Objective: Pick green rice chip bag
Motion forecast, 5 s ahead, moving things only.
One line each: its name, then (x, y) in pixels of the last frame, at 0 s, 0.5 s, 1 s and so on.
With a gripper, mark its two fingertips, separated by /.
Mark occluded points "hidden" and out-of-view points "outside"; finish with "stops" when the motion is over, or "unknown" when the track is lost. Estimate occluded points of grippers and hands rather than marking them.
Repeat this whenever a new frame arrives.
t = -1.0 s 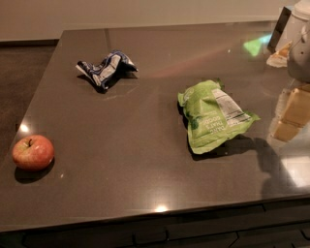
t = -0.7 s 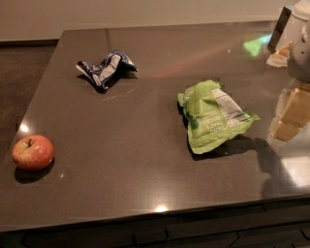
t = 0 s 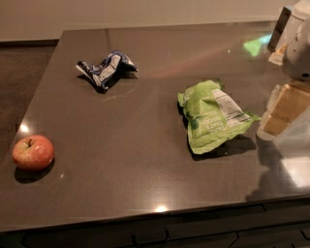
green rice chip bag: (214, 117) (214, 117) (214, 117) (214, 117) (214, 117) (214, 117) (213, 113) (212, 108) (209, 103) (202, 93) (197, 78)
robot gripper: (263, 138)/(270, 60) (247, 132)/(269, 68) (234, 128)/(263, 80) (223, 125)/(253, 90) (214, 122)/(246, 97) (211, 121)/(241, 101) (213, 116)/(232, 105) (215, 109)/(224, 106) (214, 103)/(220, 102) (207, 91)/(213, 91) (204, 76)/(209, 77)

